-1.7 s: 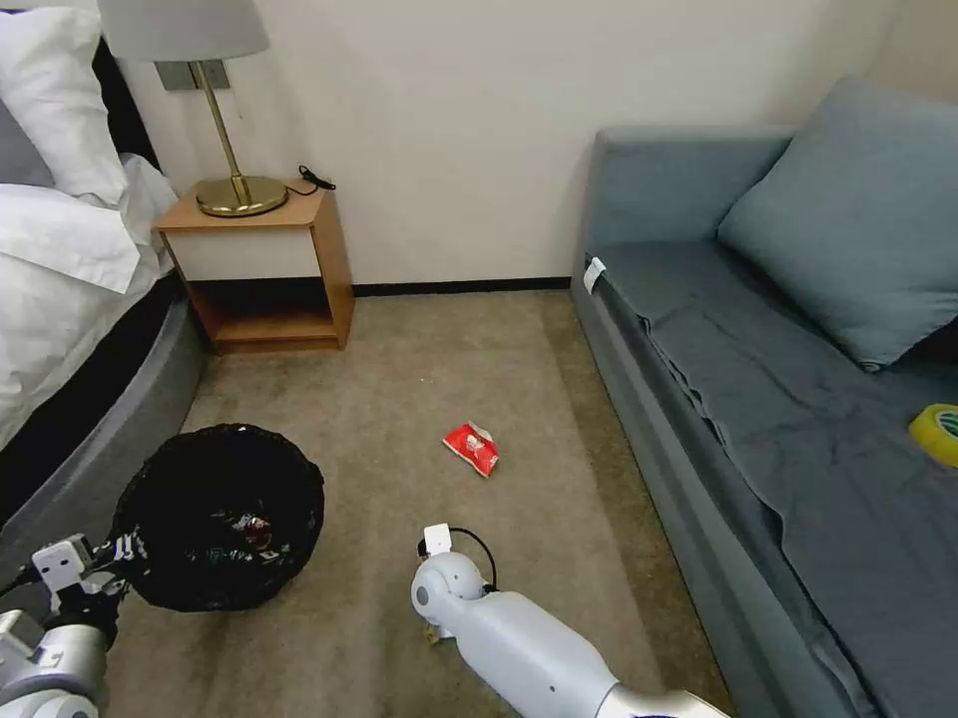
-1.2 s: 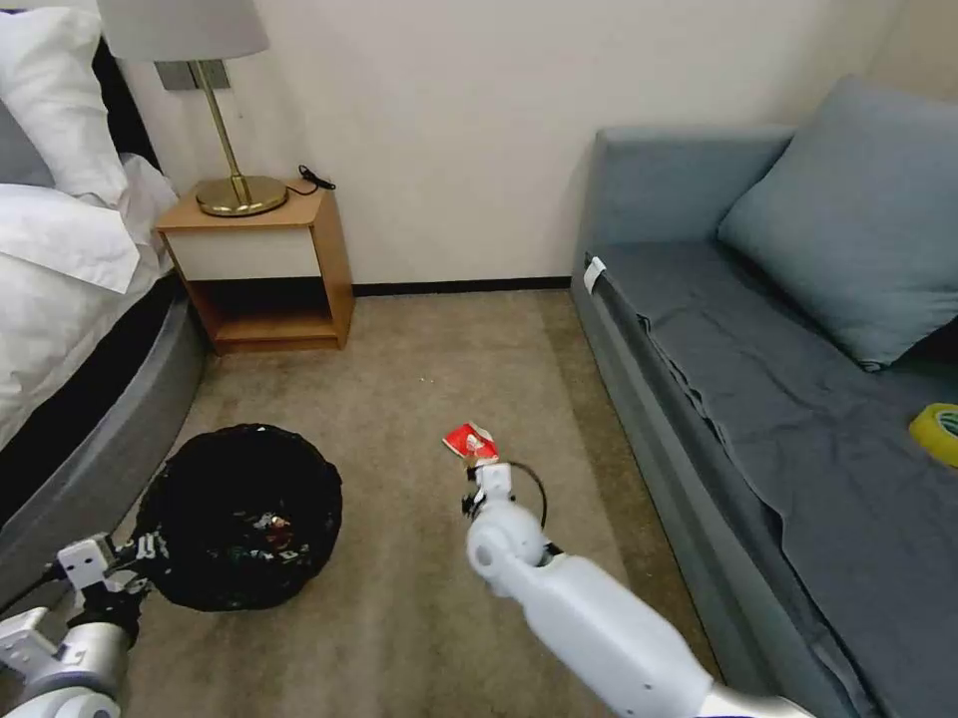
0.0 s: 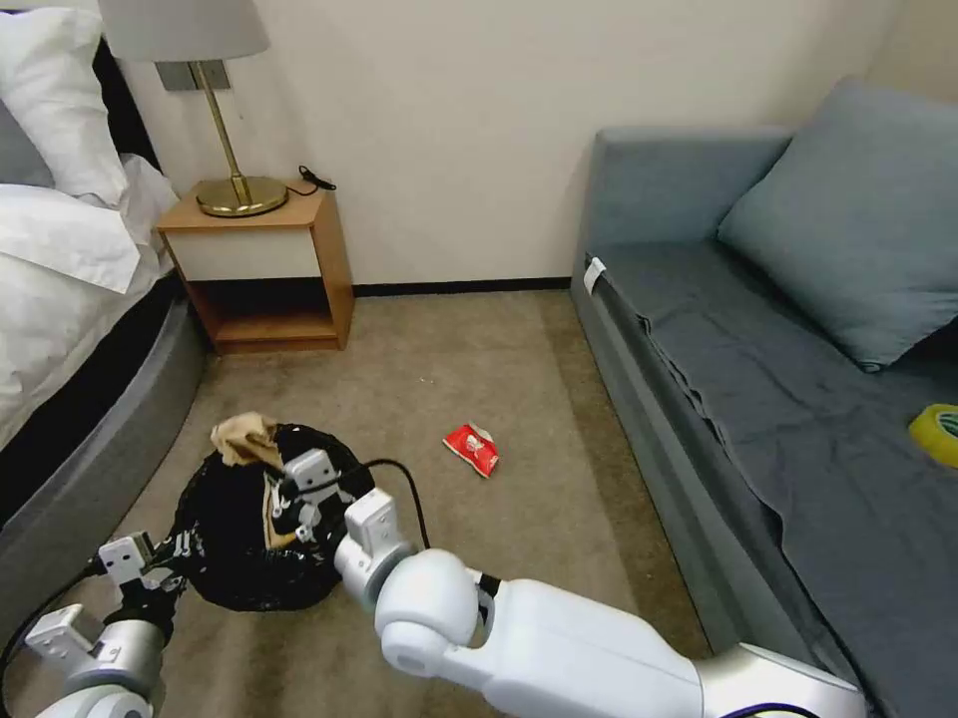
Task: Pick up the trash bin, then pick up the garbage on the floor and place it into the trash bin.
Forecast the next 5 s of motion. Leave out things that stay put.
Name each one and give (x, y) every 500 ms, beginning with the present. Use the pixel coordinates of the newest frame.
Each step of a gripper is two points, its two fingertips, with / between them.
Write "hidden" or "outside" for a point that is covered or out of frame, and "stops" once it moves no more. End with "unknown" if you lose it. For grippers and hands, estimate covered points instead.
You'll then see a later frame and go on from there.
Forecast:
trash bin with black liner: (272, 518) (275, 512) (276, 508) (272, 507) (282, 503) (289, 502) (286, 504) (284, 501) (282, 503) (278, 507) (274, 510)
crumpled brown paper: (257, 471) (267, 486) (272, 495) hidden (320, 533) (326, 534) (322, 535) (320, 533) (320, 533) (316, 537) (313, 540)
red snack wrapper: (472, 449) (472, 449) (472, 449) (472, 449) (472, 449) (472, 449) (472, 449) (472, 449) (472, 451) (472, 465) (472, 479)
robot's left gripper: (195, 514)/(198, 513) (196, 510)/(199, 509) (197, 503)/(200, 502) (195, 503)/(198, 502) (205, 496)/(208, 495) (215, 496)/(218, 495) (205, 498)/(208, 497) (205, 495)/(208, 494) (202, 498)/(205, 497) (199, 502)/(202, 501) (194, 507)/(197, 506)
robot's right gripper: (269, 458)/(269, 458) (282, 487)/(260, 501) (311, 484)/(252, 523) (352, 435)/(287, 475) (506, 391)/(441, 411) (613, 430)/(541, 442) (634, 458)/(556, 467) (650, 475)/(568, 482) (647, 474)/(565, 481) (644, 476)/(563, 483) (636, 475)/(557, 483)

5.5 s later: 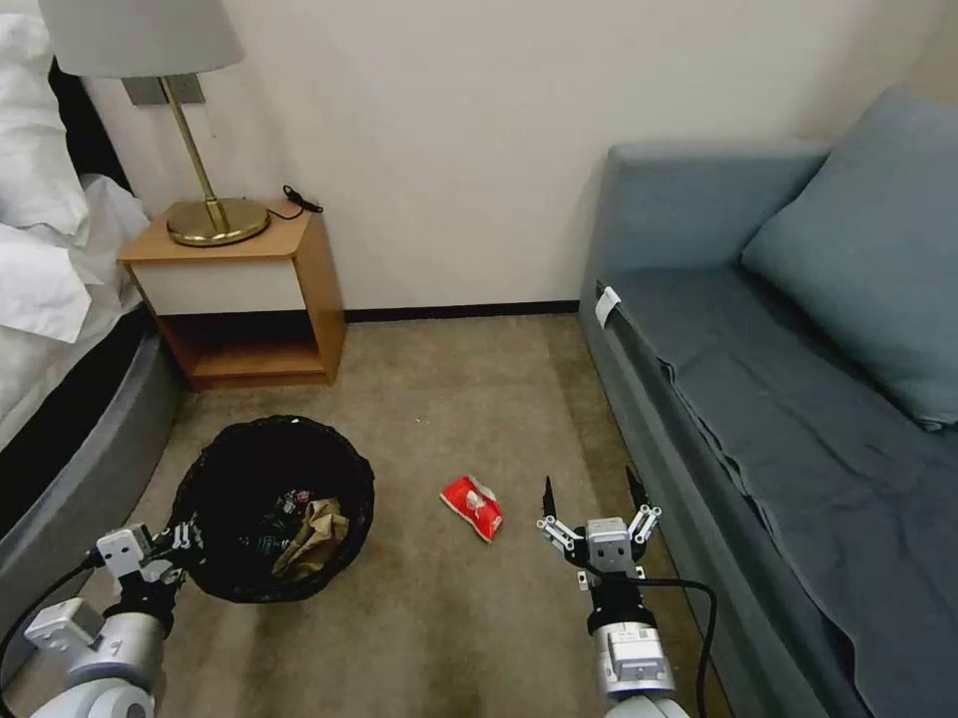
trash bin with black liner: (272, 509) (271, 510) (274, 509) (275, 509) (266, 510) (256, 505) (256, 503) (254, 507) (253, 509) (263, 508) (284, 508)
red snack wrapper: (473, 507) (474, 531) (474, 535) (474, 535) (474, 535) (474, 535) (474, 535) (477, 532) (478, 523) (474, 473) (435, 393)
robot's left gripper: (193, 505)/(196, 504) (191, 507)/(194, 506) (195, 508)/(198, 507) (199, 504)/(201, 503) (187, 508)/(189, 507) (178, 503)/(181, 501) (179, 500)/(182, 499) (178, 505)/(181, 504) (174, 508)/(177, 507) (186, 506)/(189, 504) (214, 508)/(217, 507)
robot's right gripper: (630, 475)/(551, 484) (621, 476)/(544, 488) (555, 474)/(494, 502) (502, 482)/(454, 514) (486, 506)/(448, 540) (491, 505)/(459, 539) (500, 503)/(468, 535) (495, 516)/(477, 534) (486, 521)/(485, 522) (486, 461)/(486, 462) (435, 373)/(435, 373)

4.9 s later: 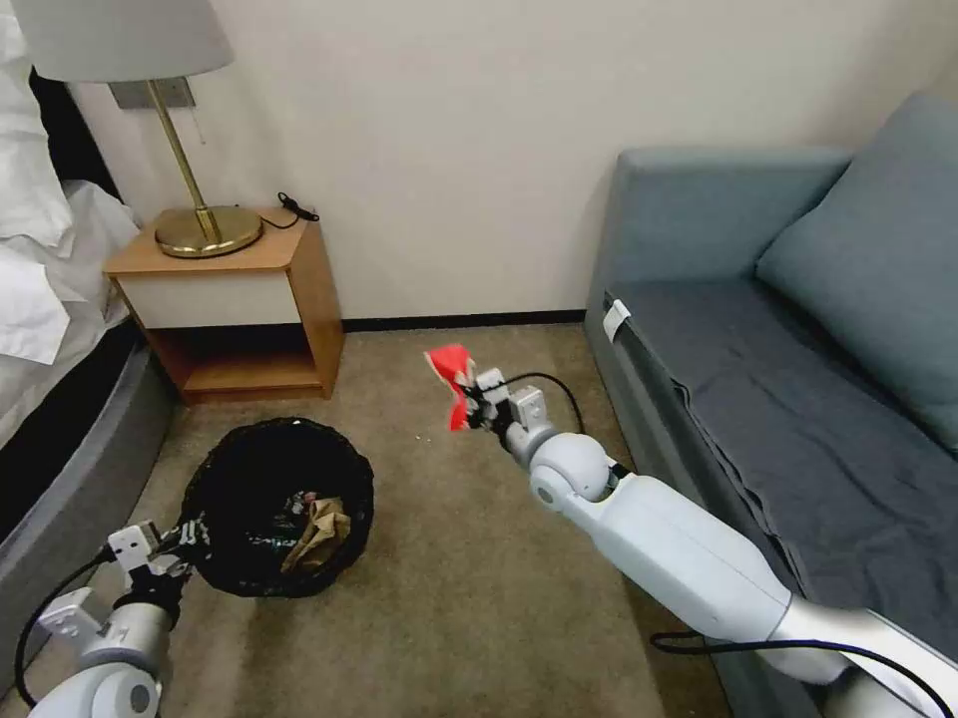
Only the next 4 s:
trash bin with black liner: (278, 507) (308, 510) (332, 512) (333, 516) (332, 526) (327, 535) stops
crumpled brown paper: (317, 535) (343, 539) (364, 542) (367, 543) (365, 548) (359, 548) stops
red snack wrapper: (454, 384) (361, 429) (293, 475) (320, 521) (338, 546) stops
robot's left gripper: (204, 505)/(207, 504) (248, 510)/(250, 509) (263, 510)/(265, 509) (263, 512)/(265, 511) (262, 522)/(264, 521) (259, 536)/(261, 535) (236, 534)/(267, 520) (223, 496)/(292, 487) (307, 503)/(380, 505)
robot's right gripper: (460, 384)/(460, 384) (320, 387)/(320, 387) (315, 485)/(314, 485) (340, 486)/(326, 505) (405, 436)/(365, 480) (531, 411)/(473, 446) (599, 432)/(534, 457) (658, 437)/(582, 448) (729, 453)/(643, 456)

